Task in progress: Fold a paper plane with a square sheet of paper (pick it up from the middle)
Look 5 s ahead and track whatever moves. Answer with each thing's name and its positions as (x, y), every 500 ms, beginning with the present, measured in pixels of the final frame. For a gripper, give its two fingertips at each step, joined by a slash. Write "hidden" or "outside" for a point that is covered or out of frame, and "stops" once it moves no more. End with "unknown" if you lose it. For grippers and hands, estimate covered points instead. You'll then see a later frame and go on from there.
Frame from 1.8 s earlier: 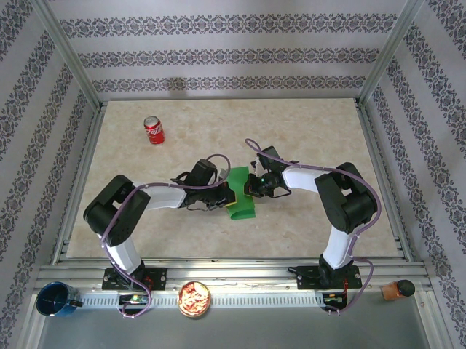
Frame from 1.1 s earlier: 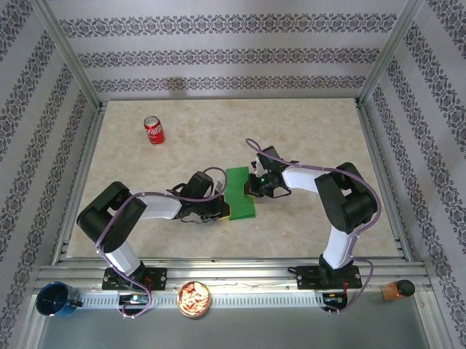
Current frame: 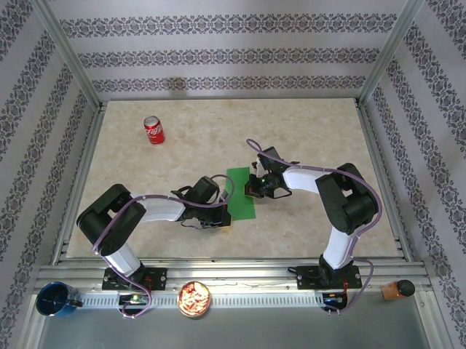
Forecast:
robot's left gripper: (230, 224)/(231, 224) (228, 184)/(228, 184) (231, 184)/(231, 184) (229, 189)/(230, 189) (231, 179)/(231, 178) (227, 179)/(227, 179) (221, 173)/(221, 172) (231, 171)/(232, 171) (230, 190)/(231, 189) (230, 187)/(230, 187) (226, 181)/(227, 181)

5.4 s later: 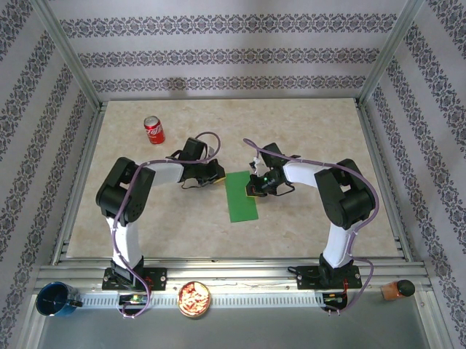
robot's left gripper: (224, 176)/(225, 176) (231, 177)/(232, 177) (230, 179)/(231, 178) (222, 172)/(224, 171) (233, 174)/(235, 173) (233, 200)/(235, 200) (231, 196)/(234, 195) (233, 189)/(234, 188) (230, 190)/(232, 189) (230, 194)/(232, 193) (233, 196)/(235, 195)

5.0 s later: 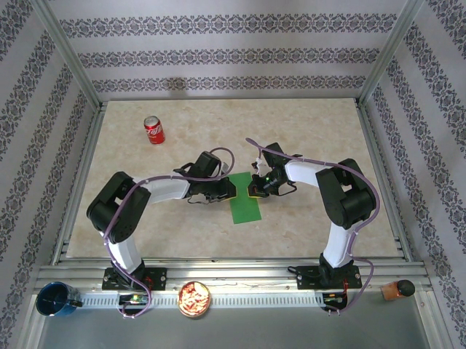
robot's left gripper: (234, 196)/(236, 195) (236, 213)/(238, 212) (234, 215)/(236, 215) (235, 223)/(237, 222) (230, 217)/(234, 217) (233, 179)/(236, 178) stops
robot's right gripper: (250, 196)/(250, 196) (250, 196)/(250, 196) (250, 196)/(251, 196) (251, 196)/(251, 196) (251, 197)/(252, 197) (269, 189)/(274, 191) (264, 209)/(269, 213) (259, 214)/(264, 219) stops

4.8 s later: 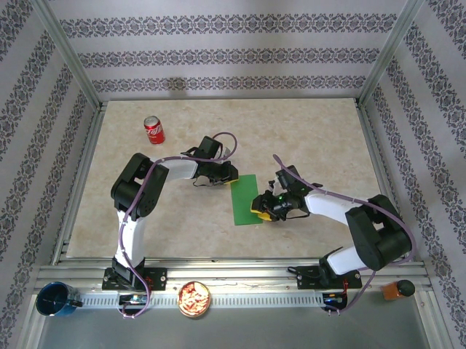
robot's right gripper: (252, 210)/(258, 215) (258, 217)/(266, 220) (256, 219)/(263, 222) (249, 211)/(256, 215) (257, 216)/(265, 220) (257, 218)/(264, 222) (254, 216)/(261, 219) (255, 216)/(262, 220) (257, 219)/(264, 223) stops

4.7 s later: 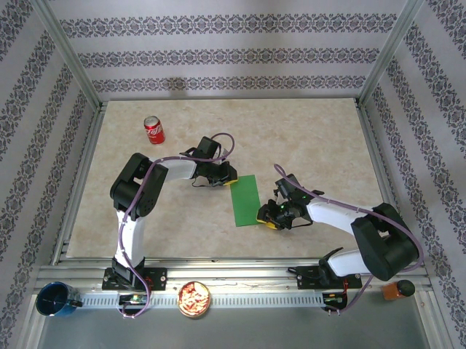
green sheet of paper: (246, 201) (246, 201) (246, 201) (246, 200) (246, 200) (245, 199) (243, 193) stops
robot's left gripper: (234, 181)/(236, 179) (234, 181)/(236, 179) (234, 181)/(236, 179) (234, 181)/(236, 179) (234, 181)/(237, 179) (235, 178)/(238, 176) (229, 163)/(239, 163) (247, 203)/(255, 215) (248, 202)/(256, 216) (250, 203)/(253, 208) (250, 206)/(250, 206)
robot's right gripper: (257, 220)/(264, 224) (257, 219)/(264, 223) (257, 218)/(263, 222) (251, 207)/(257, 212) (248, 196)/(255, 202) (250, 196)/(252, 199) (248, 190)/(249, 191) stops

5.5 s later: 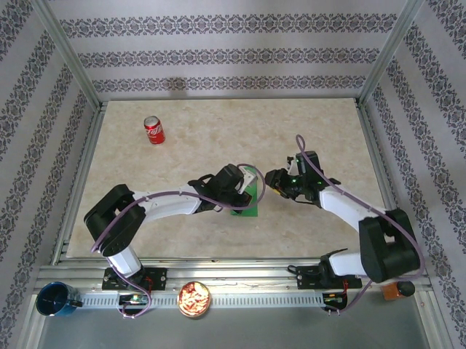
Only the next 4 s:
robot's right gripper: (263, 181)/(270, 186) (264, 202)/(264, 202) (257, 213)/(257, 214) (260, 214)/(260, 215) (257, 212)/(257, 212) stops

